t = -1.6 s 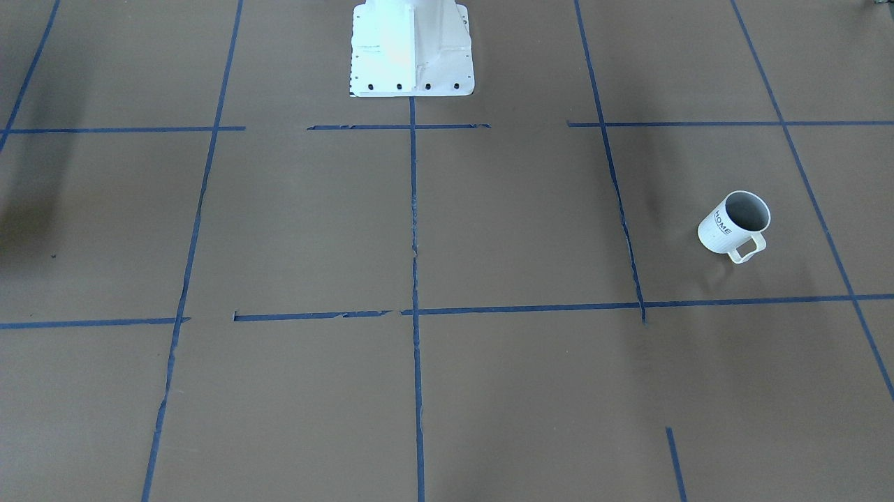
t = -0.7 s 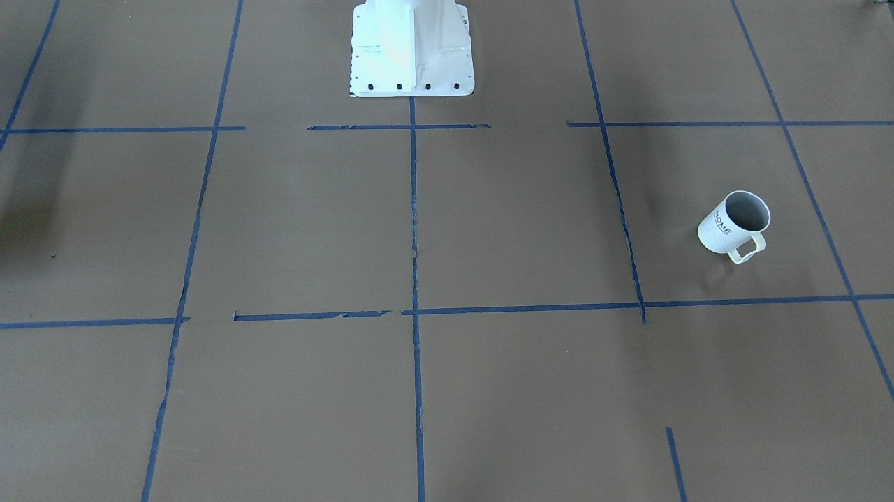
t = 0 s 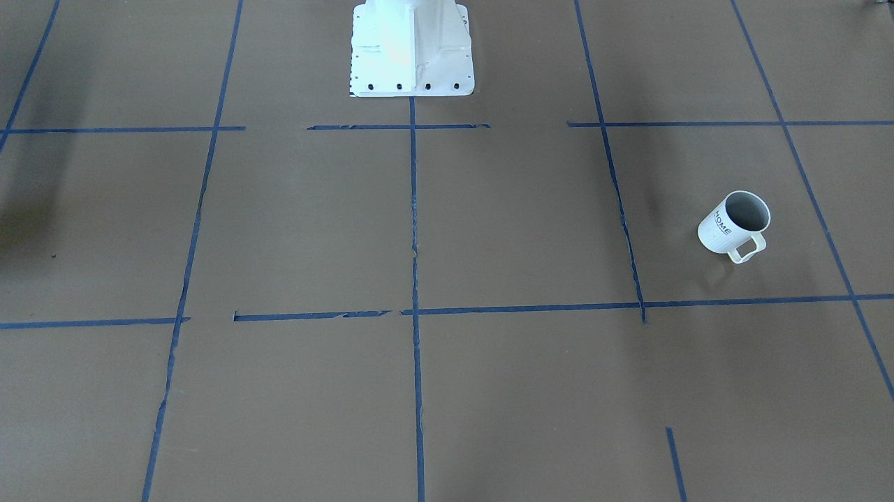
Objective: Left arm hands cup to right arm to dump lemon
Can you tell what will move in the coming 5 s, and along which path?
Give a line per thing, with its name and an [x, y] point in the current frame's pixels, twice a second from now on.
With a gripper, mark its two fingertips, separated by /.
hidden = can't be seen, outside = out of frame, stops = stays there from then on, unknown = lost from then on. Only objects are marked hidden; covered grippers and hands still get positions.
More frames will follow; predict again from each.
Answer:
white mug: [733, 226] [733, 226] [733, 226] [733, 226] [733, 226] [733, 226] [733, 226] [733, 226] [713, 226] [664, 227] [615, 227]
robot's left gripper: outside outside outside [882, 177]/[831, 172] [849, 202]/[801, 199] [807, 207]/[761, 206] [798, 220]/[754, 217] [781, 224]/[745, 221] [751, 222]/[749, 222] [724, 221]/[722, 221] [650, 221]/[648, 222]
robot's right gripper: outside outside outside outside outside outside outside outside outside [5, 153]/outside [143, 196]/[91, 222]

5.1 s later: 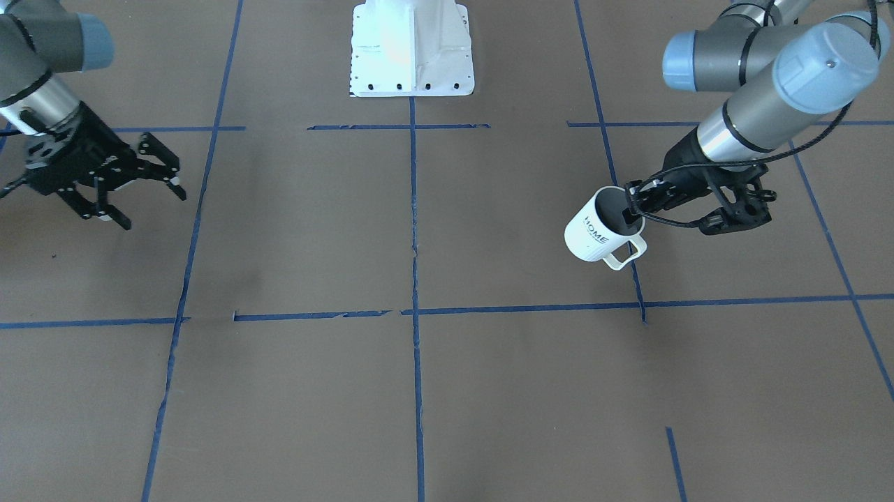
white mug: [603, 227] [557, 209] [511, 191] [467, 173] [453, 159] [438, 145] [426, 131] [423, 123] [398, 124] [372, 125] [340, 127]
yellow lemon: hidden hidden hidden [467, 176] [453, 161] [439, 145] [427, 132] hidden hidden hidden hidden
robot's left gripper: [630, 221]/[628, 221] [562, 207]/[559, 207] [528, 193]/[525, 194] [492, 166]/[489, 166] [466, 145]/[464, 145] [454, 131]/[451, 131] [449, 115]/[446, 115] [446, 108]/[443, 108] [455, 103]/[429, 101] [485, 94]/[428, 86] [501, 96]/[445, 92]
robot's right gripper: [182, 199]/[131, 226] [339, 176]/[292, 203] [418, 125]/[373, 153] [432, 117]/[388, 143] [441, 117]/[397, 142] [445, 117]/[401, 142] [444, 119]/[401, 144] [442, 122]/[402, 145] [441, 123]/[402, 145] [431, 126]/[391, 148] [372, 138]/[327, 159]

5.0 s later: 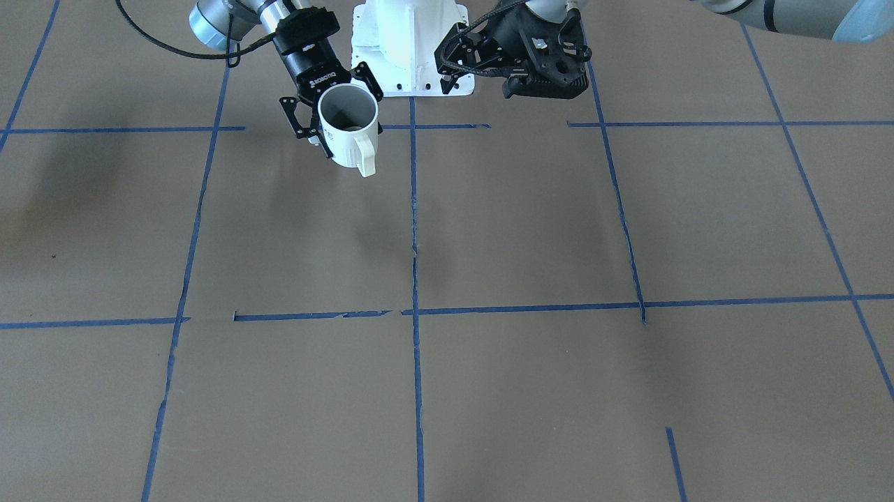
white mug: [348, 125] [228, 146] [108, 166] hidden hidden hidden hidden hidden hidden hidden hidden
robot's left gripper: [500, 96]/[444, 91] [508, 105]/[453, 103] [506, 106]/[452, 105] [506, 108]/[452, 108] [504, 110]/[450, 109] [505, 111]/[451, 111] [506, 113]/[451, 114] stops
robot's right gripper: [377, 137]/[333, 158] [263, 159]/[213, 175] [151, 178]/[102, 191] [18, 188]/outside outside outside outside outside outside outside outside

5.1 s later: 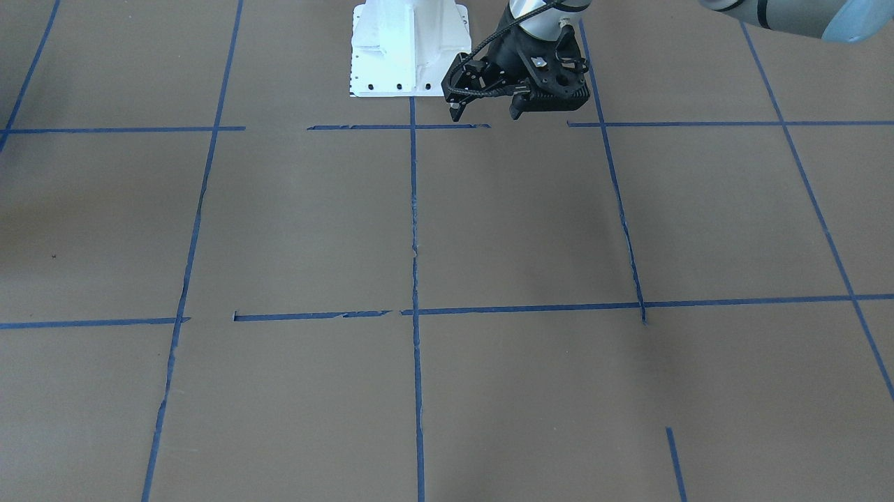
white mug: hidden hidden hidden hidden hidden hidden [69, 268] [225, 233] [332, 205] [366, 189] [400, 172]
robot's left gripper: [508, 118]/[453, 119] [509, 121]/[455, 123] [508, 122]/[454, 124] [508, 122]/[454, 123] [508, 120]/[454, 121] [508, 118]/[454, 119] [508, 118]/[453, 119] [508, 119]/[453, 120] [503, 125]/[448, 126] [495, 133]/[439, 136] [476, 143]/[419, 149]
robot's right gripper: outside outside outside outside outside [21, 271]/[43, 274] [173, 265]/[156, 272] [314, 246]/[275, 253] [376, 210]/[329, 218] [409, 187]/[361, 197] [429, 180]/[382, 190]

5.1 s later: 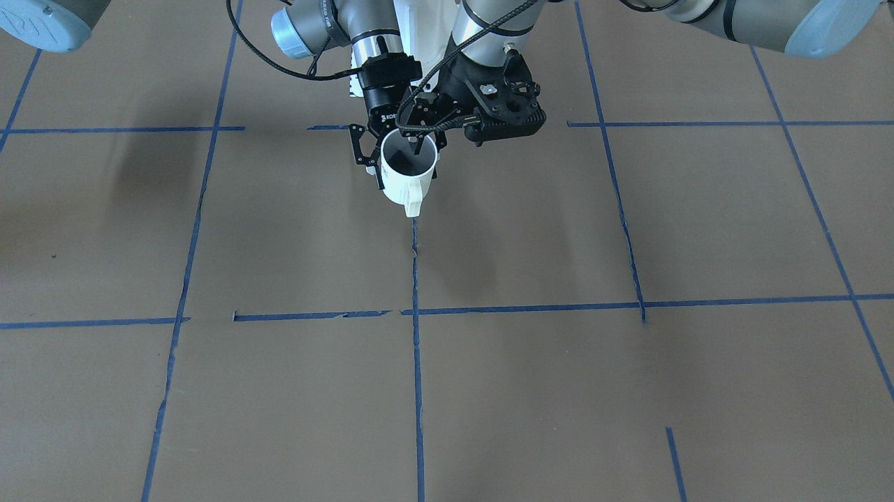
white mug: [408, 169] [413, 168] [417, 167] [418, 167] [419, 166] [421, 165] [420, 160] [443, 156] [528, 155] [615, 165] [702, 178]
robot's left gripper: [472, 145]/[415, 152] [470, 149]/[417, 159] [461, 149]/[414, 157] [461, 151]/[427, 157] [458, 152]/[430, 157] [445, 154]/[443, 155] [445, 148]/[442, 148] [467, 135]/[464, 135] [548, 144]/[545, 144] [673, 162]/[670, 162] [761, 172]/[758, 172]
robot's right gripper: [432, 180]/[385, 190] [434, 180]/[388, 189] [441, 176]/[394, 186] [442, 176]/[394, 186] [442, 175]/[395, 185] [442, 174]/[393, 184] [439, 172]/[389, 183] [431, 164]/[382, 175] [383, 157]/[331, 168] [358, 164]/[306, 176] [315, 185]/[260, 201]

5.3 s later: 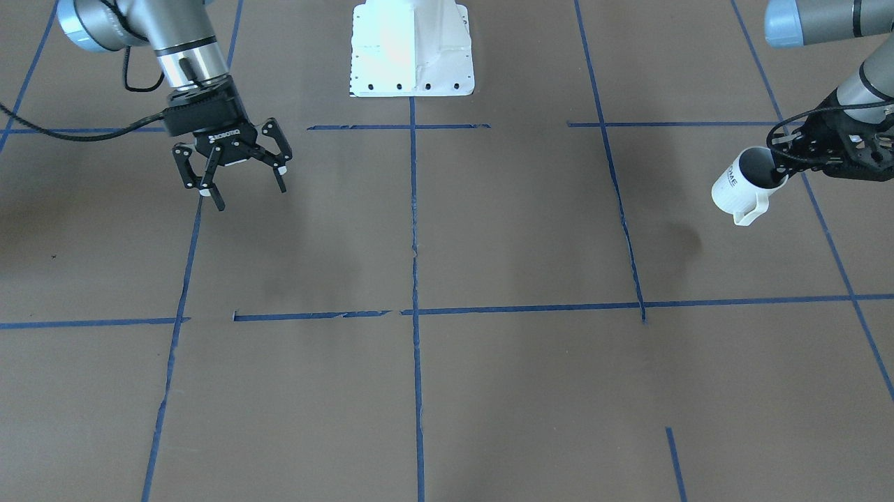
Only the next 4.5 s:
white mug: [747, 184] [752, 198] [745, 202] [738, 203] stops
robot's left gripper: [777, 180]/[774, 180] [780, 194]/[778, 194] [767, 195]/[765, 195] [766, 201]/[763, 201] [779, 199]/[752, 196] [866, 182]/[816, 177] outside outside outside outside
robot's right gripper: [282, 192]/[226, 209] [213, 192]/[156, 210] [200, 186]/[144, 205] [198, 185]/[141, 204] [177, 185]/[121, 203] [82, 186]/[24, 195] outside outside outside outside

